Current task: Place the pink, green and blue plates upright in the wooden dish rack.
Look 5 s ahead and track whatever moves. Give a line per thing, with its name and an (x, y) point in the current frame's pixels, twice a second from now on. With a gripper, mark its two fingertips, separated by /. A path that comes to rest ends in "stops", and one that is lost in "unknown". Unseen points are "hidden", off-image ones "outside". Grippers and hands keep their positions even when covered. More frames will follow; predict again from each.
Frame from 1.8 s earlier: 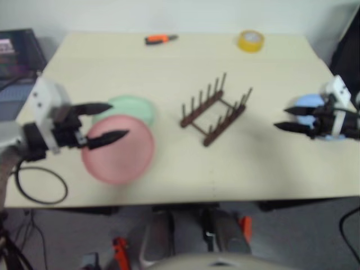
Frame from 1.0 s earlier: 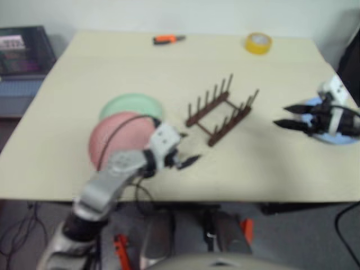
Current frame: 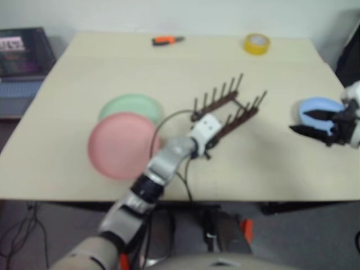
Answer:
wooden dish rack: (227, 114) (256, 128) (254, 128) (253, 128) (252, 128) (249, 127) (243, 123) (241, 116) (242, 111) stops
pink plate: (123, 146) (123, 146) (122, 146) (122, 146) (122, 146) (122, 146) (120, 147) (118, 149) stops
green plate: (130, 117) (130, 117) (129, 117) (129, 118) (129, 118) (128, 118) (125, 119) stops
blue plate: (329, 120) (331, 121) (329, 120) (328, 120) (327, 120) (325, 119) (318, 117) (317, 116) (319, 117) (321, 117) (322, 118)
left gripper: (219, 140)/(213, 130) (235, 152)/(229, 137) (234, 153)/(229, 136) (226, 152)/(222, 130) (229, 157)/(226, 135) (236, 158)/(232, 141) (234, 147)/(230, 138) (231, 134)/(228, 129) (224, 128)/(218, 119) (207, 125)/(194, 106) (179, 118)/(163, 95)
right gripper: (289, 127)/(302, 113) (292, 129)/(306, 114) (295, 131)/(308, 116) (297, 141)/(310, 127) (291, 152)/(309, 141) (278, 148)/(294, 142) (268, 140)/(276, 135) (265, 133)/(270, 129) (264, 130)/(270, 124) (268, 135)/(277, 122) (280, 131)/(294, 115)

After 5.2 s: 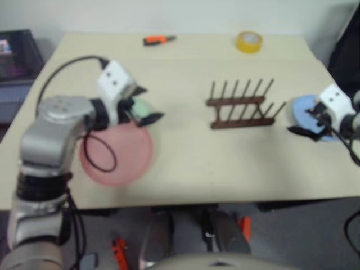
pink plate: (117, 151) (118, 150) (119, 149) (122, 145) (129, 137) (150, 102) (168, 78) (180, 60) (190, 44) (200, 28) (243, 17)
left gripper: (165, 114)/(148, 91) (92, 130)/(69, 113) (95, 143)/(77, 133) (97, 139)/(87, 136) (100, 118)/(97, 120) (117, 88)/(115, 90) (134, 69)/(132, 71) (143, 56)/(140, 57) (138, 55)/(126, 43) (134, 53)/(112, 29) (152, 97)/(132, 64)
right gripper: (287, 128)/(304, 111) (253, 130)/(264, 109) (246, 128)/(256, 104) (238, 131)/(245, 105) (226, 135)/(232, 107) (206, 128)/(209, 101) (189, 120)/(191, 98) (180, 108)/(181, 94) (186, 84)/(188, 75) (191, 60)/(194, 55) (234, 33)/(238, 29)

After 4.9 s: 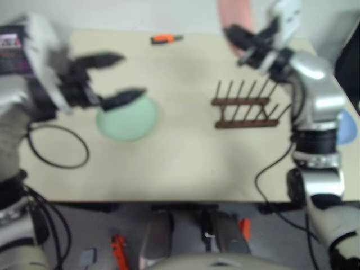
pink plate: (236, 11) (272, 39) (290, 61) (287, 76) (284, 88) (283, 87) (284, 88) (287, 89) (286, 88) (285, 88) (283, 87)
green plate: (128, 117) (126, 117) (124, 118) (124, 118) (124, 118) (124, 118) (125, 118) (127, 117) (129, 117) (145, 81) (162, 66)
left gripper: (147, 91)/(126, 57) (171, 122)/(157, 92) (186, 143)/(178, 115) (184, 144)/(176, 115) (178, 141)/(169, 113) (166, 127)/(154, 99) (139, 119)/(123, 94) (114, 114)/(100, 107) (113, 117)/(107, 119) (120, 66)/(117, 70) (135, 44)/(134, 48)
right gripper: (223, 30)/(228, 26) (276, 42)/(279, 39) (304, 55)/(308, 52) (301, 67)/(305, 64) (306, 76)/(310, 69) (310, 103)/(324, 90) (299, 98)/(316, 76) (246, 103)/(255, 76) (214, 115)/(219, 87) (187, 122)/(192, 93) (166, 116)/(170, 88)

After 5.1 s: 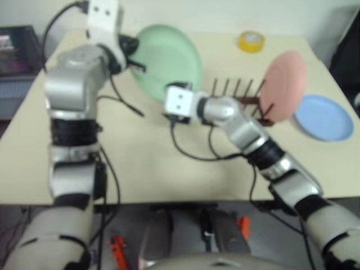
green plate: (165, 65) (164, 66) (159, 66) (166, 56) (207, 12) (229, 38) (252, 63) (256, 81) (258, 87) stops
left gripper: (139, 42)/(137, 46) (138, 44)/(136, 48) (137, 41)/(129, 39) (143, 40)/(112, 19) (124, 110)/(103, 76) (145, 132)/(129, 101) (165, 154)/(156, 126) (169, 158)/(162, 130) (170, 155)/(164, 126) (226, 159)/(223, 125) (236, 156)/(230, 127)
right gripper: (163, 114)/(166, 86) (165, 106)/(167, 92) (167, 98)/(169, 94) (173, 82)/(174, 78) (202, 23)/(206, 21) (227, 45)/(231, 43) (252, 67)/(255, 65) (264, 72)/(271, 68) (295, 52)/(317, 39) (319, 127)/(335, 115) (302, 140)/(315, 127)

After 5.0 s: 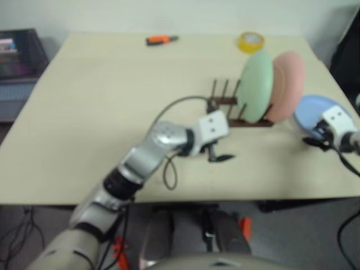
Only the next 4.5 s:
blue plate: (323, 118) (329, 117) (348, 64) (322, 13) (246, 19) (235, 53) (237, 60) (235, 70) (234, 80) (231, 86)
left gripper: (236, 156)/(230, 127) (231, 153)/(226, 124) (236, 128)/(225, 97) (223, 112)/(209, 79) (177, 139)/(164, 112) (177, 142)/(164, 116) (177, 142)/(164, 116) (175, 137)/(160, 110) (172, 131)/(157, 105) (161, 120)/(143, 93)
right gripper: (302, 140)/(315, 127) (310, 128)/(317, 122) (336, 67)/(340, 63) (323, 5)/(327, 2) (258, 10)/(262, 8) (240, 44)/(244, 42) (245, 49)/(250, 46) (254, 50)/(263, 43) (264, 51)/(276, 39) (280, 61)/(294, 46)

